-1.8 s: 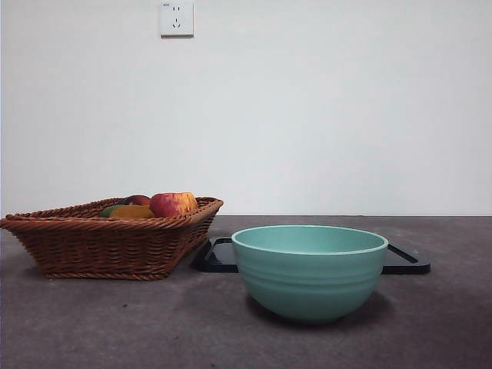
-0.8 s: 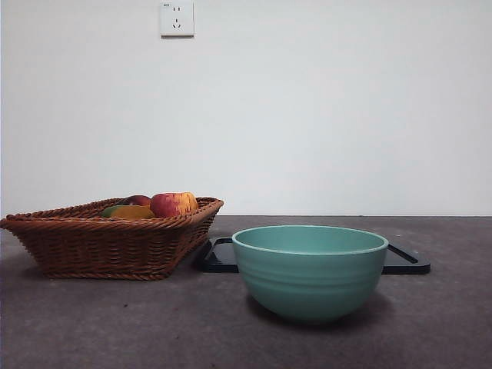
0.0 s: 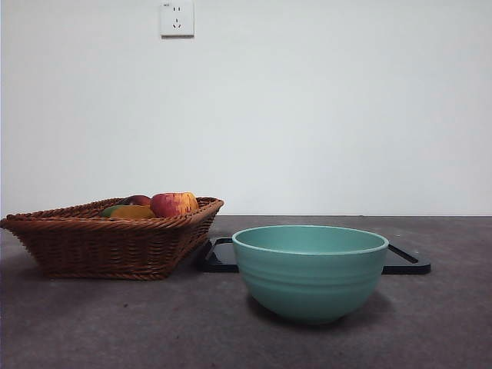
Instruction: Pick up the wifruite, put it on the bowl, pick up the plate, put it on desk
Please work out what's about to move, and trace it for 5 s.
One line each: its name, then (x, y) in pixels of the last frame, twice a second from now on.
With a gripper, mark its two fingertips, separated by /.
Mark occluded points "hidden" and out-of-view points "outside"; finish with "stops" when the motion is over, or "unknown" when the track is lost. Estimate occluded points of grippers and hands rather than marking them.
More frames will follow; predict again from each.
brown kiwifruit: (132, 224) (132, 224) (132, 224) (132, 224) (129, 225) (162, 123) (252, 172) (302, 239) (310, 266) (315, 270) (315, 270)
left gripper: outside (37, 2)/(91, 0) (73, 122)/(130, 108) (97, 210)/(151, 205) (110, 229)/(145, 228) (138, 127)/(185, 119) (224, 171)/(280, 168) (277, 238)/(334, 238) (288, 200)/(349, 188) (207, 114)/(265, 83) (85, 64)/(132, 13)

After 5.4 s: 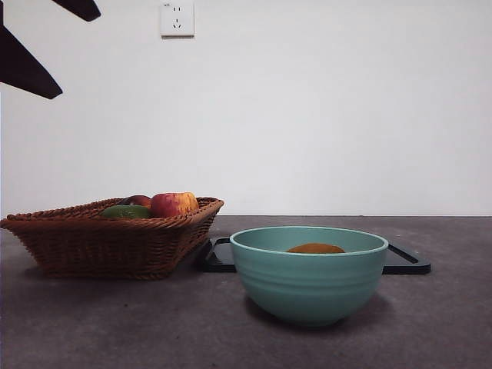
brown kiwifruit: (315, 270) (315, 270) (314, 270) (307, 257) (291, 203) (298, 207) hidden hidden hidden hidden hidden
teal bowl: (308, 274) (308, 274) (308, 274) (305, 262) (288, 211) (296, 210) (295, 231) stops
left gripper: (58, 96)/(97, 18) (58, 96)/(97, 18) (58, 96)/(97, 18) (58, 96)/(97, 18) (58, 96)/(97, 18) (58, 96)/(96, 18) (50, 101)/(87, 23) (50, 101)/(87, 23) (51, 101)/(87, 23) (52, 99)/(89, 22) (61, 94)/(99, 16)
right gripper: outside (446, 63)/(476, 83) (356, 210)/(398, 219) (349, 252)/(369, 254) (327, 200)/(342, 198) (329, 202)/(338, 201) (322, 222)/(340, 229) (338, 127)/(364, 132) (400, 24)/(428, 41) (443, 9)/(467, 33) (465, 12)/(487, 38)

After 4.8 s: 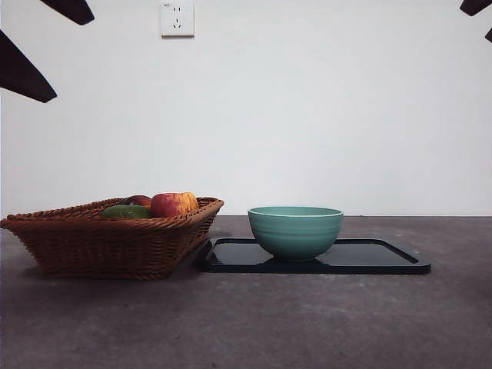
brown kiwifruit: hidden hidden hidden hidden hidden hidden (281, 86) hidden (92, 45) (109, 190) (116, 220)
left gripper: (53, 98)/(90, 22) (75, 84)/(115, 7) (192, 38)/(227, 5) (253, 147)/(295, 131) (278, 216)/(319, 211) (283, 228)/(315, 226) (271, 136)/(305, 132) outside (66, 32)/(117, 32) (92, 180)/(134, 182) (95, 214)/(137, 215)
right gripper: (465, 12)/(487, 38) (465, 12)/(487, 38) (466, 13)/(488, 39) (477, 22)/(490, 49) (486, 28)/(490, 55) (490, 30)/(490, 57) (490, 31)/(490, 58) (490, 31)/(490, 58) (490, 31)/(490, 58) outside outside

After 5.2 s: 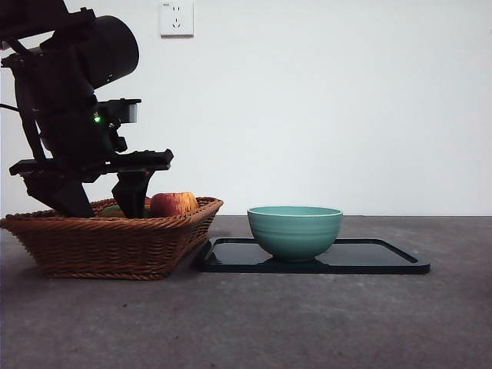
teal bowl: (295, 232) (295, 232) (295, 232) (295, 232) (295, 232) (295, 232) (295, 232) (295, 229) (294, 172) (316, 63) (326, 175)
left gripper: (96, 227)/(138, 227) (91, 199)/(143, 196) (87, 110)/(138, 83) (71, 61)/(111, 3) (68, 58)/(104, 0) (68, 58)/(104, 0) (67, 59)/(103, 1) (58, 65)/(96, 5) (58, 65)/(96, 5) (58, 65)/(95, 5) (54, 68)/(91, 7)
right gripper: outside outside outside outside (468, 50)/(485, 70) (360, 92)/(397, 105) (323, 187)/(355, 194) (325, 219)/(335, 222) (329, 163)/(337, 164) (359, 57)/(371, 59) (365, 157)/(383, 161)

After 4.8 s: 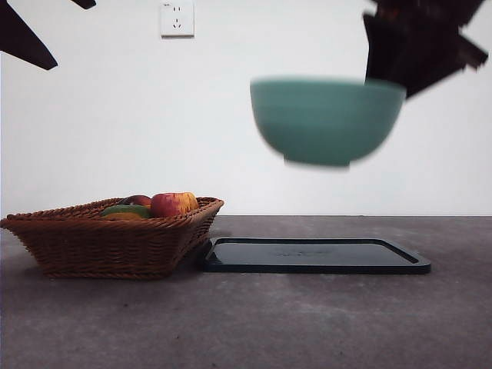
teal bowl: (327, 121) (325, 265) (321, 278) stops
left gripper: (54, 68)/(91, 7) (54, 68)/(91, 7) (54, 68)/(91, 7) (54, 68)/(91, 7) (54, 67)/(91, 7) (55, 65)/(90, 9) (65, 49)/(96, 3) (71, 40)/(100, 0) outside outside outside
right gripper: (367, 101)/(387, 106) (361, 251)/(377, 253) (342, 253)/(382, 257) (390, 166)/(427, 180) (460, 108)/(490, 128) outside outside outside outside outside outside

